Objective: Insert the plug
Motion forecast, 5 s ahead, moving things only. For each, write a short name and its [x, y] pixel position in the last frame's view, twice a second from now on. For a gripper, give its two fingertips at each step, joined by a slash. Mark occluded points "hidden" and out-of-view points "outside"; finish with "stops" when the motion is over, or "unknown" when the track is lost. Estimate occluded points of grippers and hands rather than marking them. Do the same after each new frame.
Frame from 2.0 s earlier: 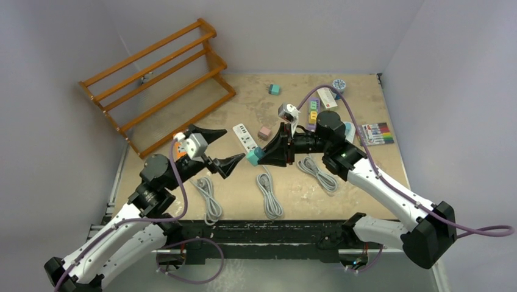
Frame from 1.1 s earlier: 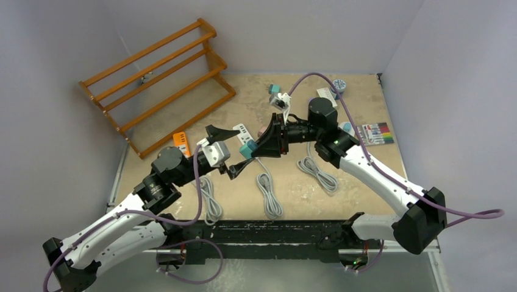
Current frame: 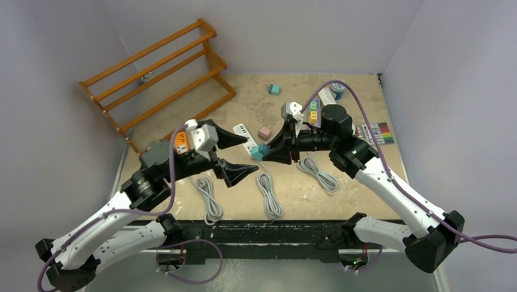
teal and blue plug adapter: [260, 152] [261, 160] [264, 165] [264, 162] [261, 144] [258, 137] [255, 135] [256, 134] [257, 135] [259, 140] [272, 150]
robot's left gripper: [249, 139]/[259, 166] [256, 152]/[262, 176] [263, 159]/[267, 175] [265, 165]/[266, 172] [262, 144]/[265, 150] [260, 138]/[262, 144] [260, 135]/[261, 142] [263, 136]/[265, 142] [264, 135]/[267, 143] [262, 138]/[267, 151] [235, 138]/[244, 156]
robot's right gripper: [263, 155]/[263, 149] [265, 163]/[264, 157] [268, 168]/[267, 161] [268, 168]/[266, 161] [267, 158]/[267, 143] [273, 140]/[272, 127] [265, 130]/[264, 121] [263, 141]/[259, 129] [259, 137]/[258, 131] [258, 142]/[257, 136] [272, 152]/[272, 144]

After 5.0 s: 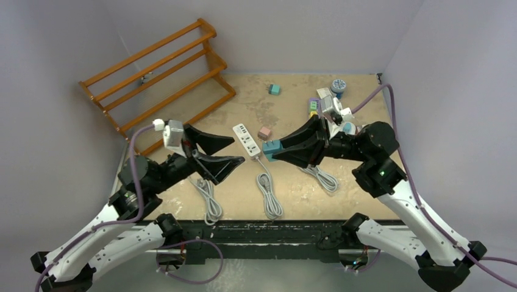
teal and blue plug adapter: [272, 150] [268, 156] [269, 157] [269, 157] [268, 156] [268, 156] [269, 156] [267, 152] [260, 136] [253, 121] [253, 117]
robot's left gripper: [235, 138]/[245, 156] [265, 150]/[268, 163] [265, 150]/[266, 157] [261, 141]/[263, 151] [265, 142]/[267, 148] [266, 143]/[268, 148] [268, 146]/[268, 147] [266, 140]/[267, 141] [248, 124]/[248, 124] [241, 111]/[242, 111] [239, 108]/[239, 108]
robot's right gripper: [272, 151]/[272, 144] [268, 159]/[268, 152] [269, 159]/[268, 151] [268, 158]/[268, 151] [268, 158]/[268, 150] [268, 158]/[268, 150] [269, 159]/[268, 151] [267, 160]/[267, 145] [271, 149]/[275, 130] [263, 128]/[262, 114] [258, 117]/[255, 109]

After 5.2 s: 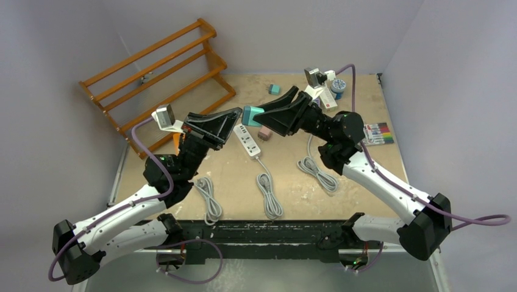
teal and blue plug adapter: [253, 116] [254, 115] [266, 109] [278, 103] hidden hidden hidden [254, 148] stops
robot's left gripper: [239, 107]/[240, 108] [240, 107]/[240, 107] [239, 106]/[240, 109] [198, 113]/[210, 112] [208, 121]/[231, 113] [206, 134]/[224, 123] [195, 138]/[214, 127] stops
robot's right gripper: [254, 116]/[251, 110] [252, 120]/[249, 113] [248, 118]/[247, 115] [272, 103]/[276, 100] [271, 140]/[277, 138] [255, 147]/[260, 144] [250, 147]/[255, 144] stops

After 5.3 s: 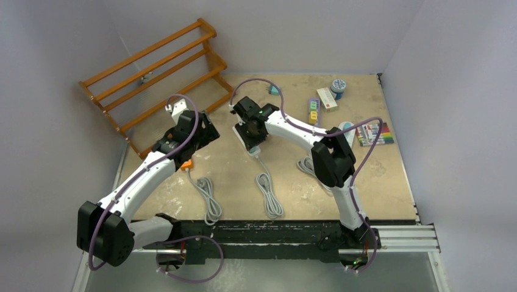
pink plug adapter: hidden hidden hidden hidden hidden [264, 133] [264, 133] [264, 133] [265, 135] [268, 126] [268, 103]
robot's left gripper: [196, 141]/[215, 131] [199, 141]/[217, 131] [200, 140]/[219, 131] [201, 142]/[219, 132] [201, 141]/[220, 132] [193, 138]/[212, 130] [192, 141]/[211, 132] [192, 141]/[211, 132] [192, 141]/[210, 132] [207, 137]/[226, 133] [236, 108]/[253, 108]
robot's right gripper: [250, 148]/[255, 145] [250, 149]/[255, 145] [250, 152]/[255, 149] [250, 152]/[255, 149] [247, 154]/[262, 147] [273, 123]/[288, 124] [264, 120]/[278, 127] [260, 128]/[274, 135] [262, 131]/[270, 135] [267, 127]/[276, 132] [267, 96]/[273, 103]

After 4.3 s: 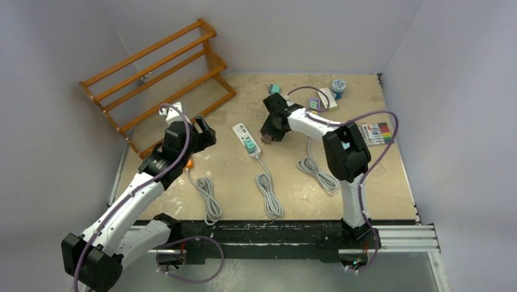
pink plug adapter: [267, 137] [271, 105] [263, 101] [261, 98] [261, 98] [263, 102] [268, 112] [272, 121] [274, 114] [263, 118] [250, 127]
robot's left gripper: [196, 138]/[214, 131] [222, 117]/[240, 116] [250, 104]/[265, 105] [256, 101]/[264, 102] [258, 100]/[263, 100] [260, 107]/[264, 109] [268, 119]/[269, 123] [269, 122]/[269, 126] [261, 116]/[266, 128] [179, 109]/[200, 105] [173, 131]/[195, 124]
robot's right gripper: [264, 134]/[273, 138] [270, 99]/[277, 106] [263, 95]/[268, 103] [259, 96]/[265, 103] [259, 94]/[264, 102] [274, 96]/[284, 98] [272, 126]/[277, 118] [272, 124]/[273, 118] [272, 119]/[274, 115] [264, 111]/[270, 109] [248, 125]/[254, 124]

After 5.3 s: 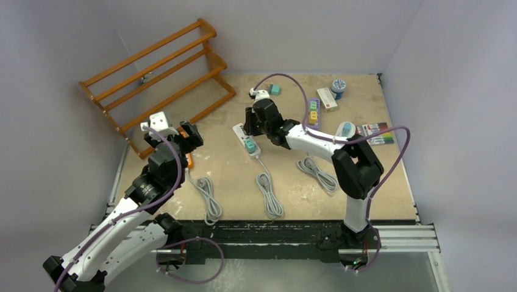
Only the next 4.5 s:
robot's right gripper: [245, 127]/[251, 126] [241, 131]/[247, 129] [243, 131]/[249, 130] [243, 133]/[249, 131] [242, 134]/[248, 132] [243, 137]/[248, 134] [243, 138]/[248, 135] [246, 145]/[254, 141] [238, 140]/[257, 133] [288, 108]/[314, 109]

